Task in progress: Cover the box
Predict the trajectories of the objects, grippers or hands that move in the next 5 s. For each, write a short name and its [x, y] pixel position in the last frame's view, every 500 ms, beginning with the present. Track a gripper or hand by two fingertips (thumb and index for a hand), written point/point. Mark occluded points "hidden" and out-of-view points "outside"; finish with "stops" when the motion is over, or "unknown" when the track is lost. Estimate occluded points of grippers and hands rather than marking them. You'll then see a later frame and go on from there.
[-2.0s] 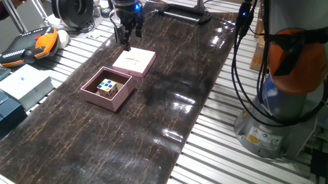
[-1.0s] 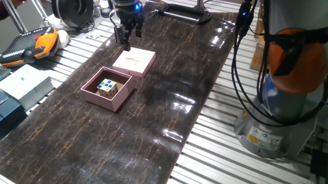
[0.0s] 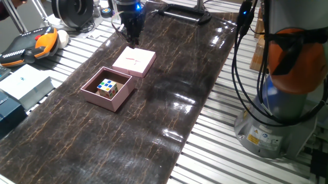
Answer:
black robot gripper: [132, 48]/[137, 44] [133, 49]/[135, 46] [131, 52]/[134, 49] [131, 53]/[133, 51] [135, 52]/[137, 49] [138, 51]/[140, 49] stops
human hand: [23, 2]/[26, 1] [24, 4]/[27, 2] [24, 5]/[28, 3] [25, 6]/[29, 3] [27, 6]/[31, 2] [30, 6]/[34, 2] [32, 7]/[35, 3] [29, 6]/[34, 3] [28, 5]/[33, 2] stops

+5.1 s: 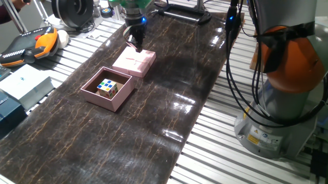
black robot gripper: [139, 52]/[140, 50] [135, 52]/[137, 50] [134, 54]/[136, 52] [133, 58]/[137, 53] [132, 59]/[138, 54] [133, 61]/[138, 56] [133, 61]/[138, 56] [133, 62]/[138, 57] [133, 62]/[138, 57] [134, 60]/[137, 58] [135, 60]/[136, 58]

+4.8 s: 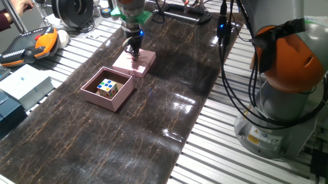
pink box lid with ribbon: [134, 62] [134, 62] [134, 59] [133, 53] [129, 51] [126, 55] [124, 58] [124, 59] [124, 59] [124, 59] [114, 66]
black robot gripper: [135, 60]/[136, 58] [135, 59]/[136, 58] [134, 55]/[135, 53] [133, 48]/[134, 47] [129, 46]/[130, 45] [126, 50]/[127, 49] [124, 54]/[126, 53] [124, 54]/[125, 53] [124, 54]/[125, 53] [123, 55]/[125, 53] [114, 62]/[115, 60]
human hand: [28, 9]/[32, 6] [28, 8]/[32, 6] [26, 5]/[30, 3] outside outside outside [15, 3]/[19, 1] [15, 3]/[19, 1] [15, 3]/[19, 1] [21, 3]/[25, 1] [20, 4]/[24, 1]

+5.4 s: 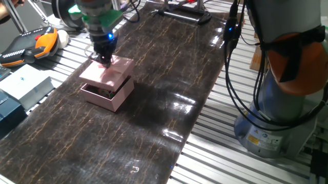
pink box lid with ribbon: [107, 72] [106, 77] [105, 79] [105, 80] [105, 81] [106, 81] [106, 81] stops
black robot gripper: [107, 67]/[108, 66] [105, 73]/[107, 71] [105, 74]/[106, 73] [105, 75]/[106, 74] [105, 76]/[106, 74] [105, 77]/[106, 75] [105, 77]/[107, 76] stops

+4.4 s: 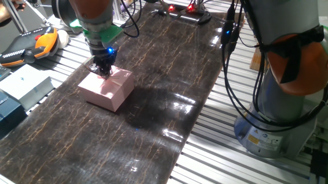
black robot gripper: [106, 79]/[107, 77] [106, 80]/[108, 78] [106, 80]/[108, 79] [107, 81]/[108, 80] [107, 82]/[108, 81] [107, 82]/[108, 81] [105, 83]/[110, 78] [106, 78]/[112, 73] [110, 68]/[114, 65] [114, 57]/[117, 55] [118, 54]/[121, 52]

